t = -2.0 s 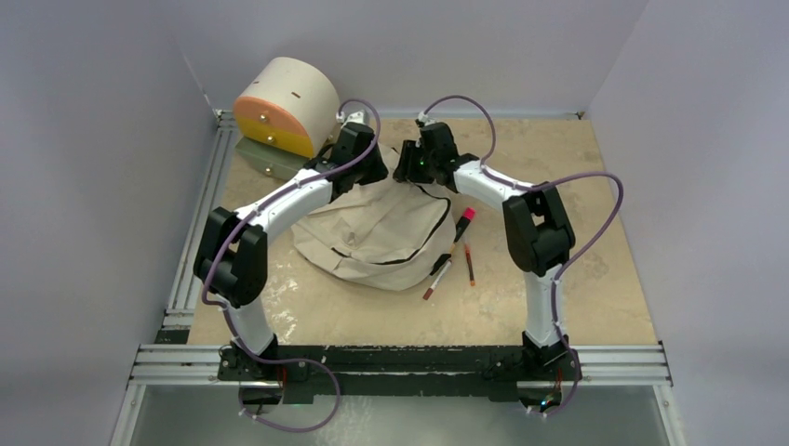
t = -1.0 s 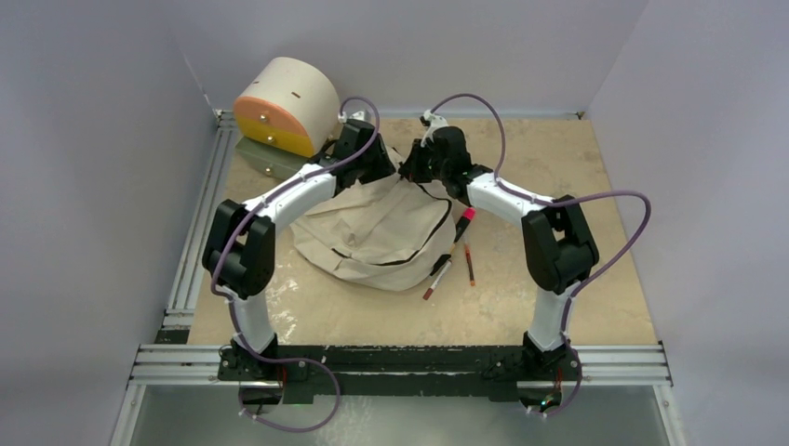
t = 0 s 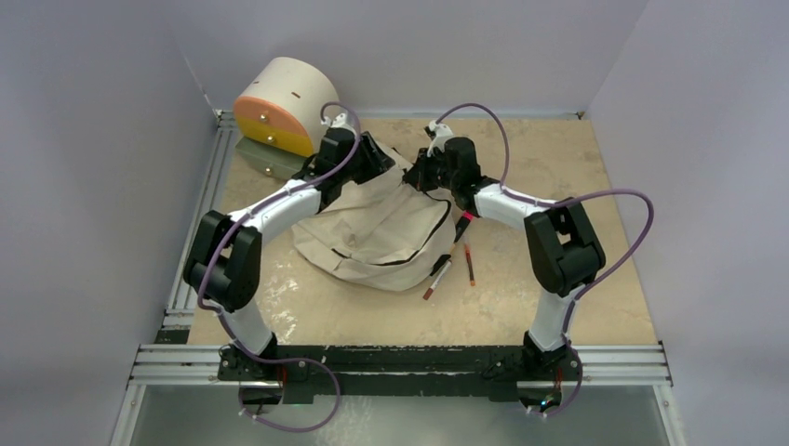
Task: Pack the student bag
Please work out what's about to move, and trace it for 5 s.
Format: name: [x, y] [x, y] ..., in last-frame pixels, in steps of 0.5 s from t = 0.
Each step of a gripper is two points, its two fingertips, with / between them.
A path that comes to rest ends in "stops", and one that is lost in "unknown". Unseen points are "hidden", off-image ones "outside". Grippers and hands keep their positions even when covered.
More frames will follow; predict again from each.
robot's left gripper: [381, 168]/[393, 162] [389, 174]/[401, 167] [394, 169]/[405, 161] [403, 165]/[404, 164] stops

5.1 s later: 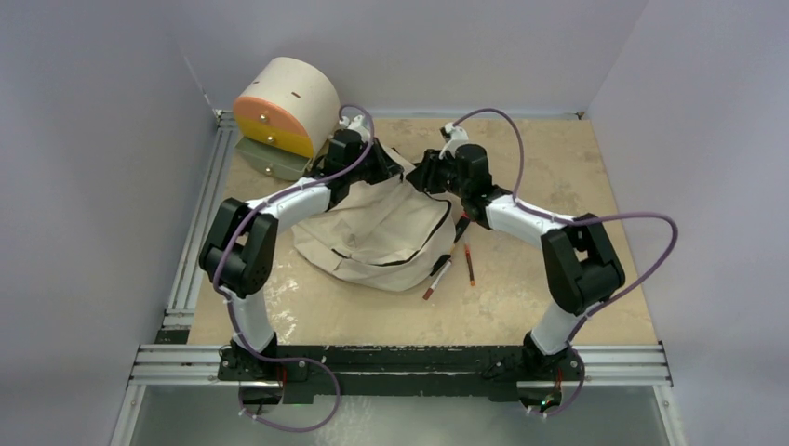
robot's left gripper: [401, 169]/[402, 169] [399, 169]/[400, 169] [397, 171]/[398, 171] [392, 179]/[394, 179] [393, 179]/[394, 178] [391, 180]/[392, 180] [381, 184]/[382, 184] [363, 203]/[365, 202] [336, 232]/[338, 231] [324, 245]/[325, 244] [305, 235]/[327, 230]
robot's right gripper: [408, 176]/[418, 175] [405, 181]/[419, 184] [400, 186]/[411, 189] [411, 176]/[421, 182] [401, 178]/[411, 184] [402, 180]/[402, 180] [403, 180]/[403, 180] [404, 179]/[404, 179] [406, 179]/[406, 179] [406, 182]/[406, 182] [423, 151]/[431, 155]

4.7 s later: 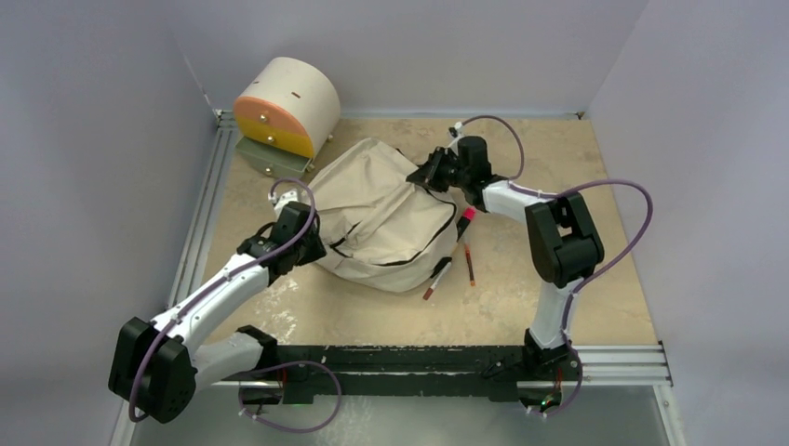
robot's left gripper: [314, 251]/[323, 248] [316, 203]/[341, 201] [346, 197]/[367, 206] [362, 203]/[380, 215] [358, 194]/[372, 203] [352, 191]/[361, 196] [344, 188]/[357, 194] [354, 182]/[368, 191] [360, 187]/[362, 188] [355, 179]/[356, 180] [352, 178]/[353, 179]
robot's right gripper: [410, 178]/[411, 178] [432, 149]/[443, 155] [459, 197]/[474, 207] [433, 249]/[449, 257] [434, 244]/[438, 247] [434, 201]/[434, 201] [434, 174]/[443, 178] [433, 194]/[446, 199] [403, 196]/[418, 201] [381, 191]/[398, 198] [373, 178]/[385, 185]

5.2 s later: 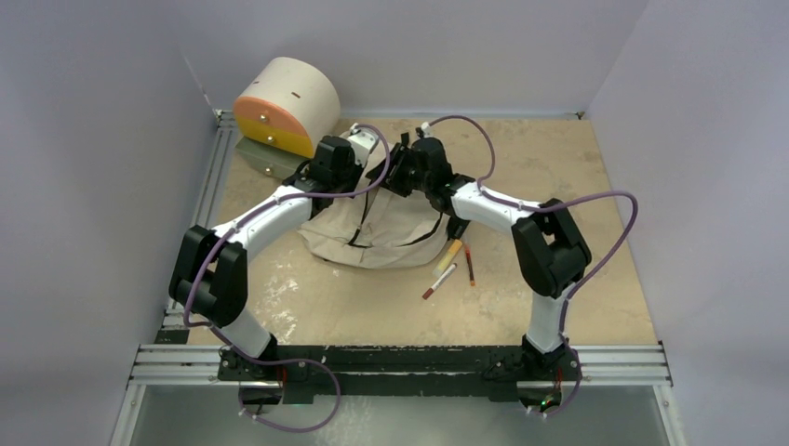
robot's left gripper: [351, 178]/[352, 179] [351, 180]/[353, 181] [351, 173]/[366, 181] [366, 192]/[381, 201] [358, 184]/[374, 192] [365, 184]/[369, 186] [363, 185]/[364, 185] [366, 186]/[367, 187] [364, 182]/[365, 183] [357, 176]/[358, 177] [353, 175]/[354, 176]
robot's right gripper: [367, 176]/[379, 183] [368, 179]/[369, 180] [369, 176]/[369, 176] [368, 177]/[368, 177] [368, 177]/[368, 177] [371, 175]/[371, 175] [387, 166]/[391, 169] [382, 183]/[382, 183] [376, 202]/[376, 202] [378, 198]/[378, 198] [440, 179]/[443, 180]

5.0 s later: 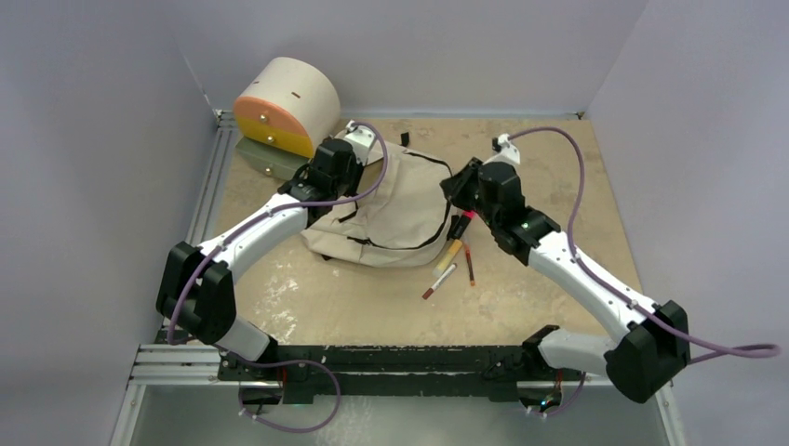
black highlighter with pink cap: [462, 224] [462, 224] [462, 224] [462, 224] [463, 224] [466, 212] [453, 167] [413, 171] [372, 176] [363, 184] hidden
robot's right gripper: [443, 182]/[447, 183] [476, 210]/[494, 221] [462, 222]/[479, 231] [459, 220]/[474, 228] [462, 221]/[468, 224] [472, 210]/[479, 214] [439, 165]/[446, 168] [381, 186]/[388, 188] [366, 180]/[371, 183] [357, 189]/[362, 192] [352, 186]/[364, 194]

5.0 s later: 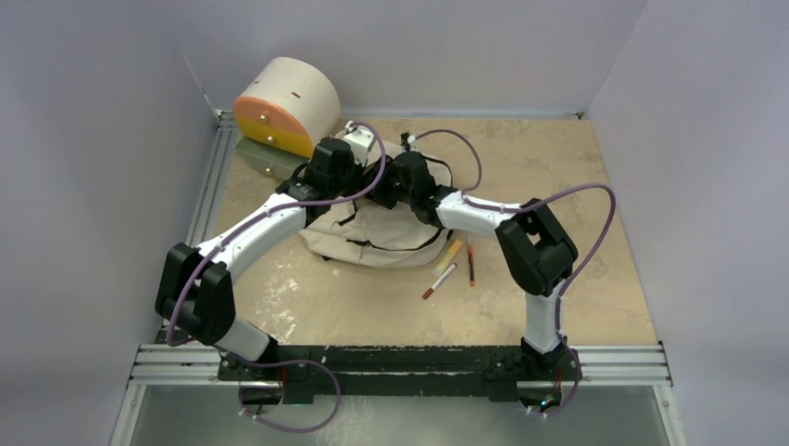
thin red and black pen: [471, 265] [471, 265] [471, 265] [471, 265] [471, 265] [470, 235] [457, 201] [393, 187] [373, 187] [369, 186] hidden
robot's right gripper: [353, 186]/[365, 194] [408, 179]/[421, 187] [462, 229]/[478, 237] [464, 252]/[477, 257] [468, 252]/[476, 255] [478, 251]/[478, 251] [466, 175]/[466, 175] [396, 170]/[396, 170] [384, 173]/[384, 173] [376, 175]/[376, 175] [354, 174]/[359, 178]

